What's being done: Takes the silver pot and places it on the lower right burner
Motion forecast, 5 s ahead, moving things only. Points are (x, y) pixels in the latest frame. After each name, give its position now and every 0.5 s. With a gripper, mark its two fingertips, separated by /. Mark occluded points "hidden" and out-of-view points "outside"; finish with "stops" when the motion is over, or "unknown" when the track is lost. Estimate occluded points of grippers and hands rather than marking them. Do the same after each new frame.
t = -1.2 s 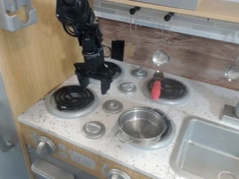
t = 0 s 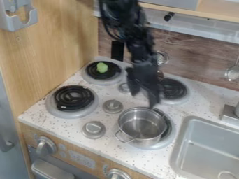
silver pot: (142, 127) (142, 127) (142, 127) (146, 126) (154, 126) (150, 124) (130, 115) (110, 105) (94, 99) (84, 95) (74, 92)
black robot gripper: (134, 95)/(152, 108) (145, 114)/(163, 134) (151, 128)/(167, 146) (156, 138)/(168, 153) (159, 145)/(166, 155) (157, 140)/(163, 149) (139, 126)/(144, 133) (121, 111)/(125, 117) (107, 101)/(111, 106) (98, 97)/(102, 103) (89, 94)/(93, 99)

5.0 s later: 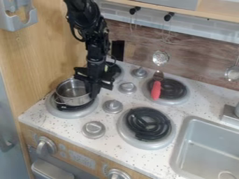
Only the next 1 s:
black robot gripper: (89, 94)/(93, 99) (89, 95)/(93, 100) (86, 88)/(101, 92)

